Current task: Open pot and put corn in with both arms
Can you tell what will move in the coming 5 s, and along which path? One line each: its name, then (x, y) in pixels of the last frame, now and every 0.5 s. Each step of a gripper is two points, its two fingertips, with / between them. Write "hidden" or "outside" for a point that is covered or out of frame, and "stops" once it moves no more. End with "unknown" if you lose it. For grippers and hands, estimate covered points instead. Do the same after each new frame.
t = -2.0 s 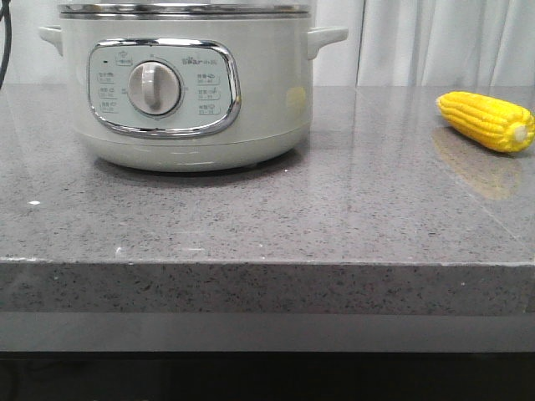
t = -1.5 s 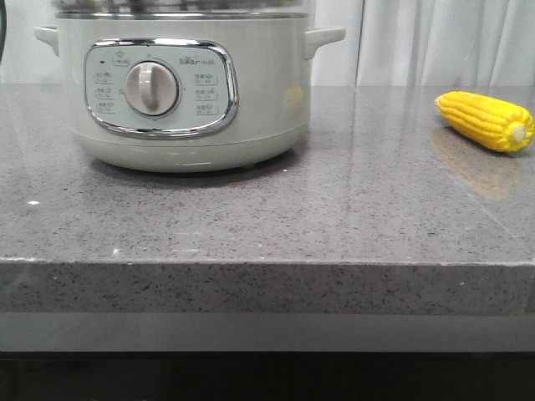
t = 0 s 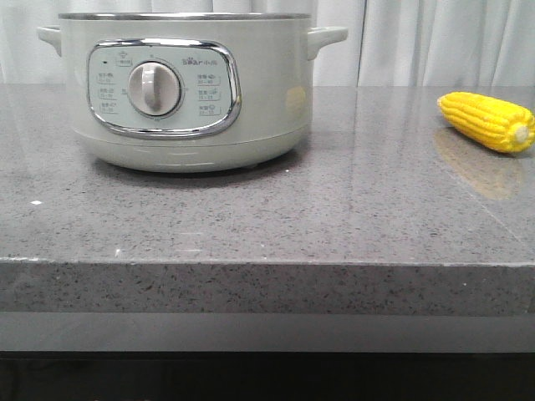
yellow corn cob: (487, 122) (487, 122) (487, 122) (486, 122) (485, 122) (485, 108) (488, 32) hidden hidden hidden (202, 13)
robot's right gripper: outside outside outside (481, 56)/(532, 58) (465, 117)/(512, 118) (473, 128)/(510, 129) (475, 60)/(513, 61) outside outside outside (207, 29)/(251, 33)

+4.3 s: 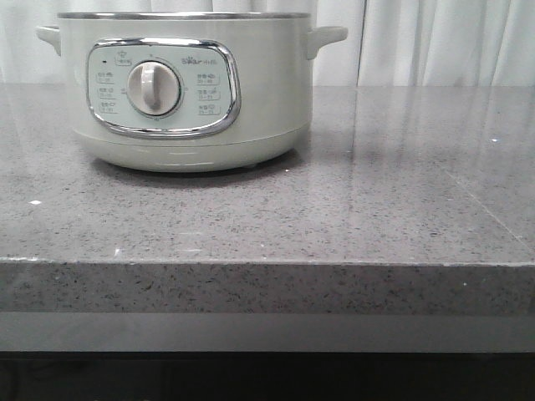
robot's right gripper: outside (212, 30)/(248, 33) outside outside outside outside stops

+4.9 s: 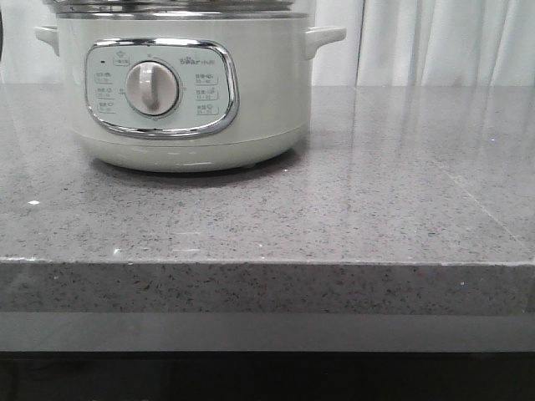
glass pot lid with steel rim: (171, 2) (185, 3) (180, 4) stops

